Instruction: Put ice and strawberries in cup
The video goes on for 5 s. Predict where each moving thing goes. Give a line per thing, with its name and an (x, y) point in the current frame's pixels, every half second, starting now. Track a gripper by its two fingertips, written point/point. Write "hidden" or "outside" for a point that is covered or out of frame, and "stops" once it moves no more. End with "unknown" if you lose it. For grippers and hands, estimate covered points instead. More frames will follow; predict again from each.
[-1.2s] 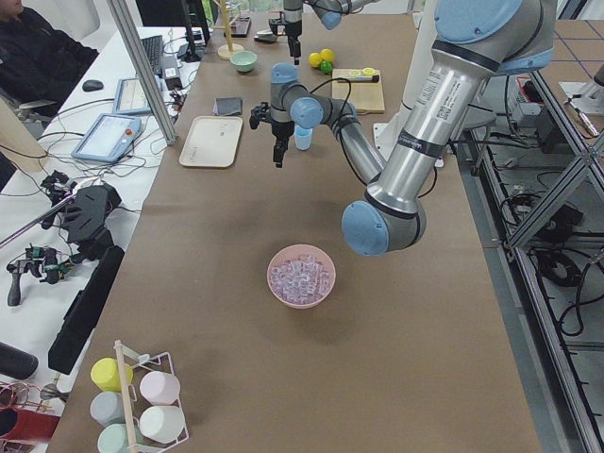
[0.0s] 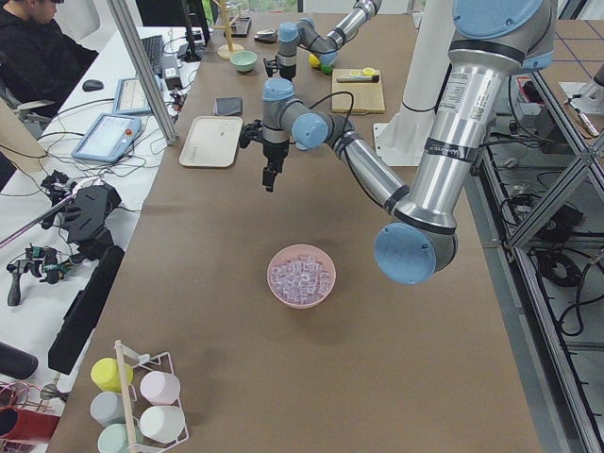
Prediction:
robot's left gripper: (270, 192)/(278, 174) (270, 192)/(278, 175) (261, 201)/(271, 184) (247, 230)/(262, 211) (249, 235)/(263, 215) (250, 236)/(264, 216) (250, 236)/(264, 217) (249, 237)/(262, 216) (240, 254)/(254, 231) (239, 296)/(254, 268) (238, 319)/(250, 287)
robot's right gripper: (290, 104)/(287, 96) (289, 103)/(287, 100) (287, 100)/(286, 96) (298, 113)/(297, 109) (306, 125)/(305, 121) (305, 128)/(304, 124) (301, 133)/(300, 126) (297, 102)/(296, 92) (293, 52)/(290, 43) (295, 18)/(290, 10) (305, 8)/(300, 1)

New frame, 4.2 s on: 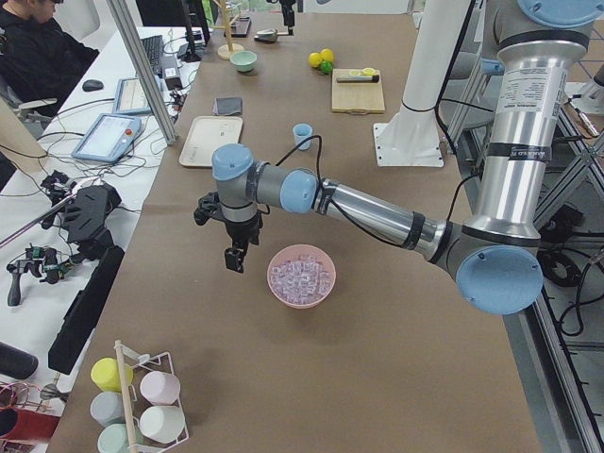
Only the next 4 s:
robot's left gripper: (240, 271)/(255, 246) (237, 304)/(251, 274) (239, 325)/(251, 292) (243, 335)/(253, 302) (247, 340)/(257, 306) (251, 330)/(259, 296) stops
robot's right gripper: (292, 37)/(288, 29) (299, 11)/(294, 4) (308, 7)/outside (309, 5)/outside stops

